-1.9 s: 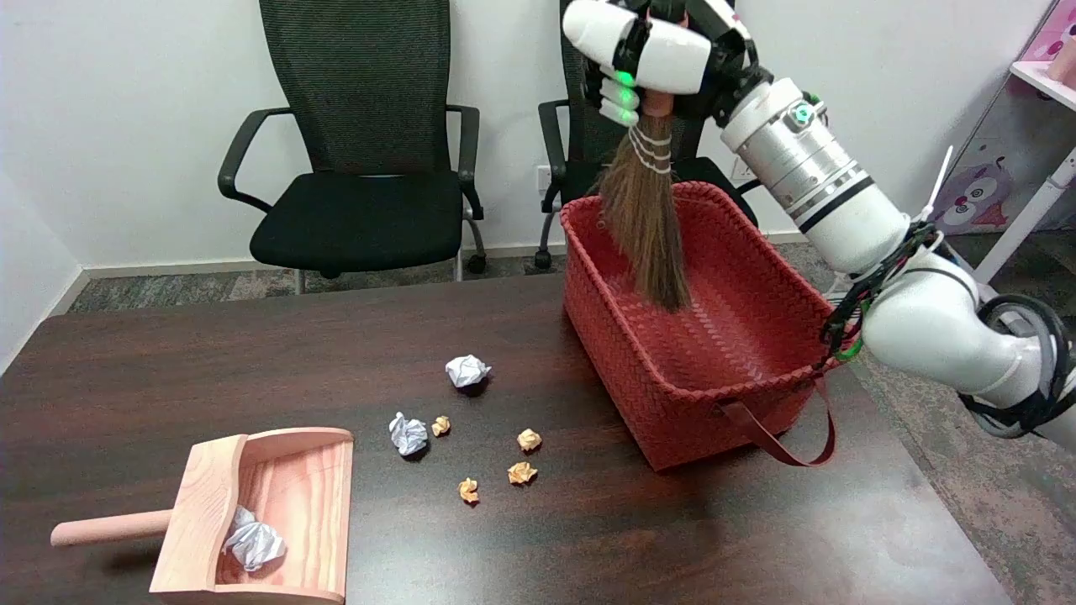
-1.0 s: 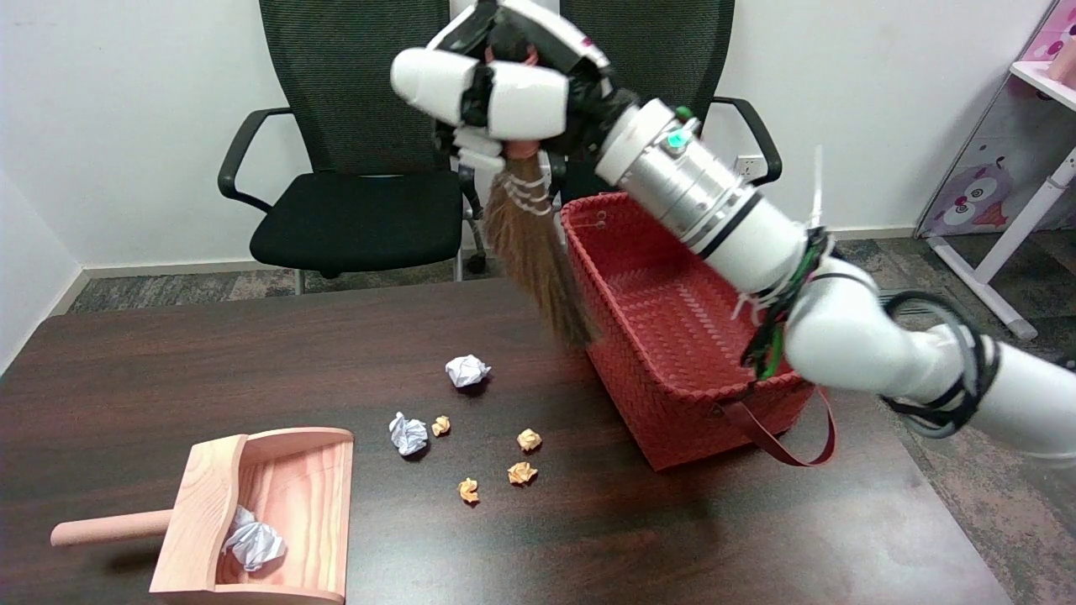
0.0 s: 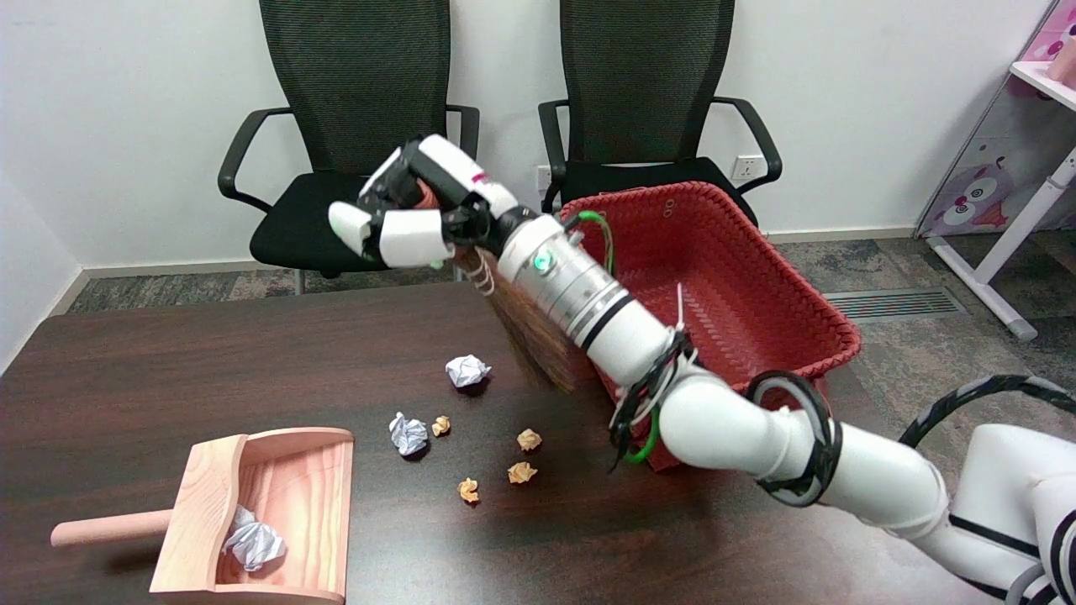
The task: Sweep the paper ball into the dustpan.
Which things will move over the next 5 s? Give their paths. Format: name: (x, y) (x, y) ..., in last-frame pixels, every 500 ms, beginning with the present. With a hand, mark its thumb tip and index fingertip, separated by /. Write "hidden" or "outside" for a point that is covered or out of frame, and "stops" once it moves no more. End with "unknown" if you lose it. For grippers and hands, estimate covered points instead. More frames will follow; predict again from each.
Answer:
brown straw hand broom: (504, 297) (502, 342) (493, 380) (475, 409) (456, 438) (439, 422) (421, 406) (430, 370) (438, 333) (429, 323) (446, 358)
small orange paper ball: (528, 440) (528, 440) (528, 440) hidden hidden hidden (464, 457) stops
small orange paper ball: (521, 474) (521, 474) (521, 474) hidden hidden (451, 482) stops
small orange paper ball: (469, 491) (469, 491) (469, 491) (469, 491) (469, 491) (444, 499) stops
white five-fingered robot hand: (333, 215)/(390, 222) (347, 290)/(396, 295) (352, 343)/(396, 349) (347, 363)/(386, 374) (341, 384)/(375, 398) (348, 329)/(382, 357) (358, 269)/(394, 311) (331, 251)/(374, 285) (297, 284)/(339, 297) (291, 341)/(319, 336) (298, 373)/(328, 353)

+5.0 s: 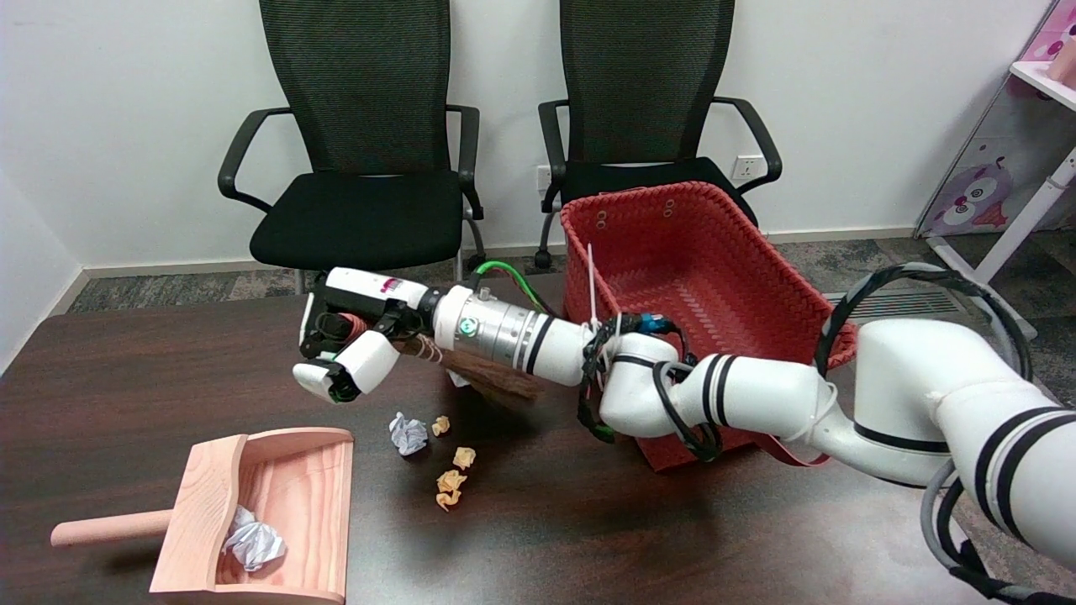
brown straw hand broom: (446, 358) (444, 393) (408, 411) (397, 391) (416, 353) (480, 365) (513, 410) (486, 418) (446, 432) (406, 467) (371, 499)
white crumpled paper ball: (467, 370) hidden (380, 464) (380, 464) (380, 464) (380, 464) (380, 464) (380, 464) (380, 464) (380, 464) hidden
grey-white crumpled paper ball: (407, 434) (407, 434) (370, 476) (355, 497) (355, 503) (355, 503) (355, 503) (355, 503) (355, 503) (351, 506) (342, 516)
small orange paper ball: (441, 425) (441, 425) (401, 474) (384, 497) (383, 499) (383, 499) (383, 499) (383, 499) (383, 499) (383, 499) hidden
small orange paper ball: (464, 457) (464, 457) (426, 481) (410, 491) (410, 491) (410, 491) (410, 491) (410, 491) (410, 491) hidden hidden
small orange paper ball: (451, 481) (451, 481) (428, 503) (419, 513) (419, 513) (419, 513) (419, 513) (419, 513) (419, 513) (419, 513) hidden
white five-fingered robot hand: (298, 373)/(328, 353) (294, 366)/(331, 358) (287, 314)/(332, 326) (325, 239)/(371, 270) (387, 175)/(428, 224) (415, 209)/(449, 255) (397, 279)/(428, 314) (338, 345)/(370, 369) (280, 393)/(315, 410) (249, 402)/(287, 421) (236, 387)/(278, 420)

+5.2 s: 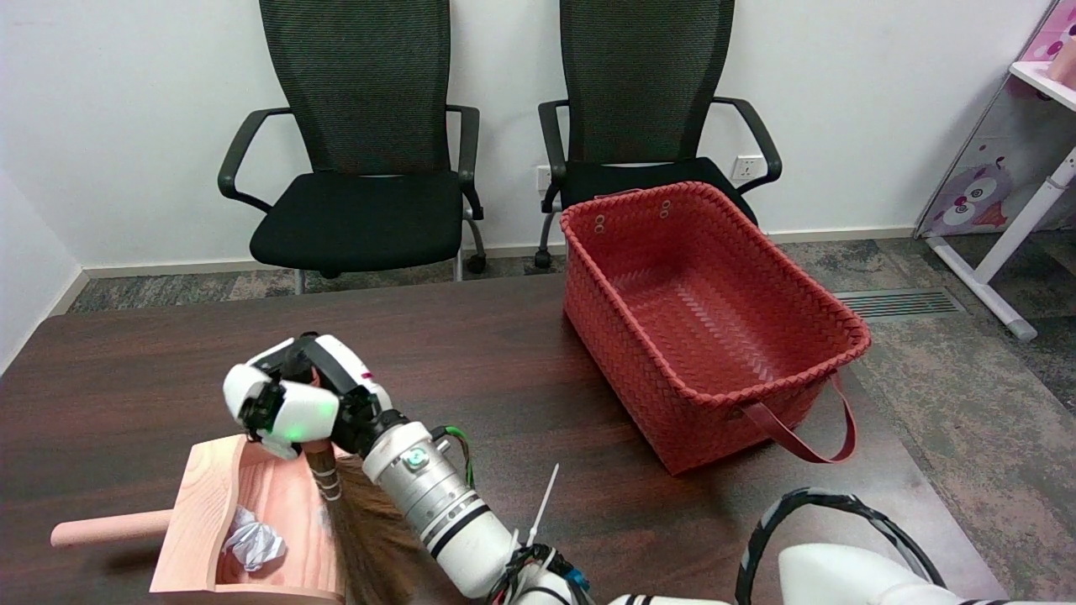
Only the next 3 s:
brown straw hand broom: (356, 513) (286, 486) (299, 425) (357, 409) (435, 390) (494, 367) (525, 356)
grey-white crumpled paper ball: (338, 519) hidden hidden (272, 560) stops
white five-fingered robot hand: (230, 382)/(274, 420) (288, 292)/(323, 341) (409, 203)/(429, 264) (447, 191)/(467, 251) (457, 190)/(484, 245) (488, 181)/(519, 238) (509, 176)/(540, 232)

